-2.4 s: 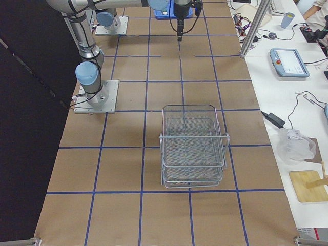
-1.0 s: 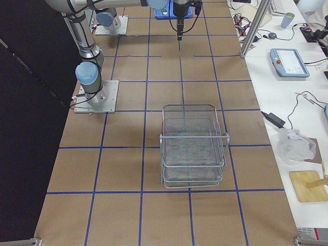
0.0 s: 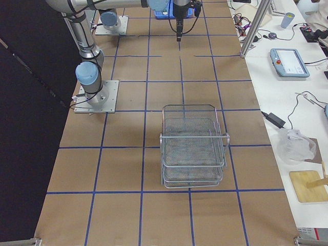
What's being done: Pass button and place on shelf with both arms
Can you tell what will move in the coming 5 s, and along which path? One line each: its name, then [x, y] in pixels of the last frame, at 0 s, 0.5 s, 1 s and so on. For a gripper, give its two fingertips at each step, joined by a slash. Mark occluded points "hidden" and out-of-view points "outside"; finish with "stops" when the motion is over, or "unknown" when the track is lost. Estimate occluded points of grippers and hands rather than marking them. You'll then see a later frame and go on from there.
robot's left gripper: outside outside outside outside outside outside outside outside [176, 0]/[186, 1] [174, 3]/[184, 4] [173, 5]/[182, 6]

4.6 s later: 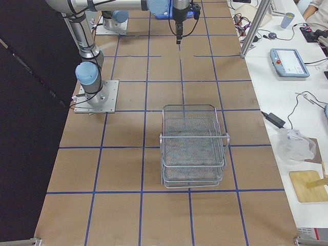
robot's left gripper: [174, 3]/[184, 4] [172, 6]/[182, 7] [173, 8]/[182, 8] [173, 8]/[182, 9] [174, 9]/[180, 10] [175, 9]/[179, 9] [179, 3]/[184, 3] [186, 3]/[191, 3] [184, 11]/[189, 11] [181, 16]/[186, 16] [178, 18]/[184, 19]
robot's right gripper: [178, 34]/[178, 44] [177, 34]/[178, 44] [177, 35]/[178, 44] [177, 35]/[178, 45] [177, 35]/[178, 45] [177, 35]/[178, 45] [177, 34]/[178, 44] [175, 33]/[179, 43] [173, 27]/[183, 36] [170, 26]/[184, 31] [167, 26]/[182, 27]

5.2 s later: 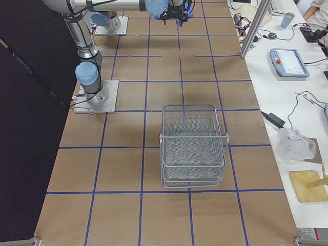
red-capped push button with blue base: [178, 22] [177, 19] [176, 18] [176, 17] [175, 16] [175, 14] [175, 13] [174, 11] [178, 25] [182, 40] [186, 57]
robot's left gripper: [177, 19]/[183, 19] [175, 17]/[181, 17] [173, 15]/[179, 16] [173, 14]/[179, 15] [172, 13]/[179, 14] [172, 13]/[178, 13] [172, 13]/[178, 13] [169, 10]/[182, 10] [175, 5]/[189, 4] outside outside
robot's right gripper: [166, 24]/[181, 25] [169, 22]/[184, 23] [169, 20]/[183, 23] [169, 19]/[184, 21] [169, 19]/[182, 20] [172, 19]/[180, 19] [172, 17]/[178, 18] [171, 17]/[178, 18] [173, 19]/[179, 20] [180, 34]/[187, 34] [183, 65]/[191, 65]

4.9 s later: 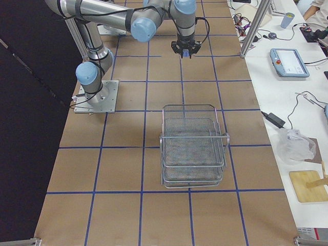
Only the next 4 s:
red-capped push button with blue base: [186, 52] [186, 80] [187, 106] [188, 113] [189, 116] stops
robot's right gripper: [183, 57]/[190, 57] [183, 91]/[191, 91] [182, 108]/[190, 109] [184, 117]/[191, 117] [179, 110]/[196, 112] [177, 71]/[194, 75] [175, 39]/[190, 44] [177, 31]/[186, 41] [181, 33]/[184, 44]

